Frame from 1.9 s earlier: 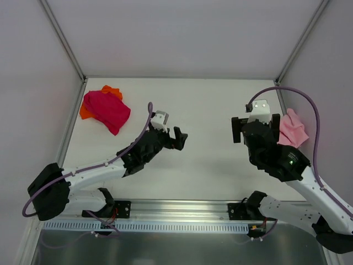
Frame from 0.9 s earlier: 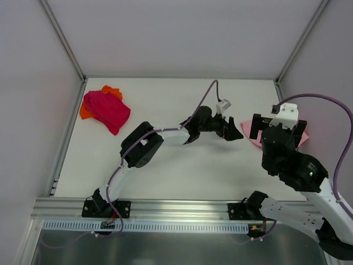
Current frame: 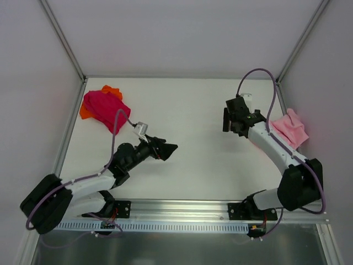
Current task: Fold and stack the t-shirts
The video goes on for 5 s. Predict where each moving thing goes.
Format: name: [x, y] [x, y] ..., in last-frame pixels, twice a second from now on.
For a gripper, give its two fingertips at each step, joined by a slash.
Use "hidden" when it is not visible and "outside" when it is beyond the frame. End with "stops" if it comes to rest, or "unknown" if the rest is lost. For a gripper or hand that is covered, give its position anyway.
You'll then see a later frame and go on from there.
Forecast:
pink t-shirt: [276, 131] [276, 131] [276, 131] [276, 131] [276, 131] [276, 131] [276, 131] [263, 133] [213, 128] [201, 127] [200, 128]
left gripper: [166, 141]/[178, 146] [154, 140]/[168, 146] [151, 142]/[165, 147] [148, 144]/[162, 148] [146, 145]/[160, 149] [148, 146]/[162, 151] [149, 147]/[163, 152] [150, 147]/[164, 152] [151, 147]/[164, 152] [149, 147]/[165, 154] [166, 132]/[181, 144]
right gripper: [226, 131]/[255, 131] [225, 123]/[252, 126] [229, 124]/[253, 128] [233, 124]/[255, 131] [236, 126]/[255, 133] [238, 124]/[257, 130] [244, 125]/[250, 126] [219, 121]/[222, 122] [171, 113]/[174, 113] [182, 120]/[194, 121] [208, 127]/[223, 128]

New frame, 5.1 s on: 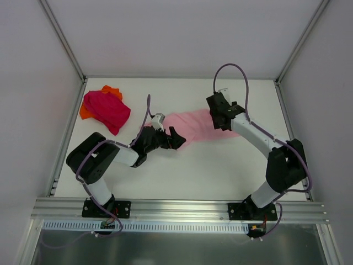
pink t-shirt: [200, 128] [200, 128] [197, 133] [180, 145] stops
left gripper: [172, 127]/[186, 140] [166, 129]/[178, 138] [155, 136]/[158, 137] [134, 137]/[136, 139] stops
right gripper: [216, 129]/[231, 130] [218, 122]/[239, 125] [222, 122]/[242, 125] [216, 126]/[234, 128] [211, 127]/[231, 128] [209, 129]/[229, 129] [210, 131]/[228, 131] [213, 131]/[229, 130] [212, 131]/[231, 130] [210, 131]/[232, 130] [213, 134]/[220, 134]

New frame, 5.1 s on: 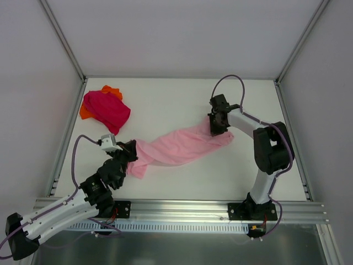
pink t-shirt: [179, 146] [185, 141] [196, 140] [202, 153] [202, 153] [202, 153] [202, 153] [200, 143] [203, 132] [211, 144] [212, 150]
left gripper: [134, 140]/[136, 141] [140, 141]/[143, 142] [142, 140]/[144, 142] [144, 140]/[146, 142] [144, 140]/[147, 141] [144, 140]/[146, 142] [144, 140]/[146, 142] [152, 132]/[154, 134] [161, 125]/[163, 127] [163, 126]/[165, 128] [162, 130]/[164, 132]
right gripper: [213, 135]/[217, 135] [217, 116]/[219, 117] [229, 127]/[238, 127] [213, 152]/[236, 149] [213, 138]/[234, 139] [214, 135]/[233, 137] [215, 138]/[229, 138] [219, 121]/[222, 121] [233, 114]/[237, 116] [235, 133]/[255, 132] [219, 140]/[237, 138]

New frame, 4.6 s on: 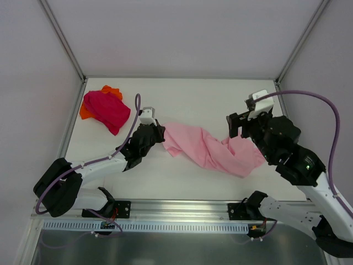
pink t-shirt: [212, 150] [212, 150] [212, 150] [205, 151] [202, 151] [201, 152] stops
left gripper: [163, 126]/[165, 128] [162, 131]/[164, 133] [159, 135]/[161, 137] [148, 137]/[150, 139] [144, 137]/[146, 139] [147, 138]/[149, 140] [151, 139]/[154, 141] stops
right gripper: [232, 137]/[258, 135] [215, 140]/[231, 138] [214, 138]/[230, 136] [217, 138]/[229, 136] [217, 138]/[225, 137] [213, 143]/[220, 142] [206, 152]/[216, 151] [195, 163]/[206, 161] [187, 167]/[198, 164] [186, 166]/[197, 162] [185, 165]/[196, 161]

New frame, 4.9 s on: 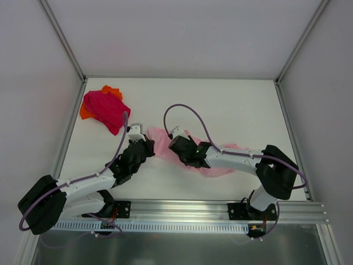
pink t-shirt: [199, 153] [199, 153] [199, 153] [202, 146] [196, 129] [193, 135] [205, 154] [212, 158] stops
left gripper: [153, 140]/[155, 142] [152, 139]/[154, 141] [152, 141]/[154, 143] [156, 127]/[158, 129] [138, 107]/[141, 109] [120, 109]/[130, 109] [140, 116]/[153, 120] [168, 126]/[178, 137] [183, 129]/[191, 145] [189, 123]/[196, 140] [191, 124]/[197, 141]
right gripper: [185, 165]/[197, 160] [186, 167]/[192, 164] [185, 158]/[189, 157] [204, 131]/[207, 132] [237, 113]/[240, 114] [250, 112]/[253, 113] [248, 114]/[251, 115] [245, 118]/[248, 119] [242, 120]/[244, 121] stops

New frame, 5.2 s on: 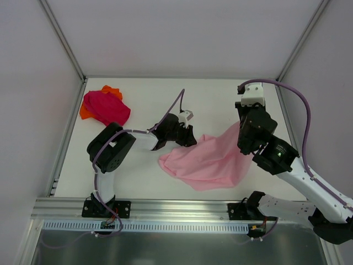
pink t-shirt: [212, 158] [206, 155] [199, 142] [188, 134] [185, 144] [183, 150] [183, 152] stops
left gripper: [191, 126]/[197, 144] [185, 121]/[188, 129] [171, 107]/[173, 109] [153, 111]/[155, 113] [138, 120]/[140, 122] [141, 118]/[152, 124] [155, 138]/[167, 148] [161, 147]/[174, 158] [159, 145]/[170, 154] [161, 145]/[171, 154] [166, 150]/[169, 153]
right gripper: [240, 121]/[243, 123] [231, 123]/[234, 124] [226, 117]/[229, 118] [229, 112]/[232, 113] [237, 113]/[240, 114] [237, 114]/[239, 115] [232, 117]/[235, 118] [229, 118]/[232, 119] stops

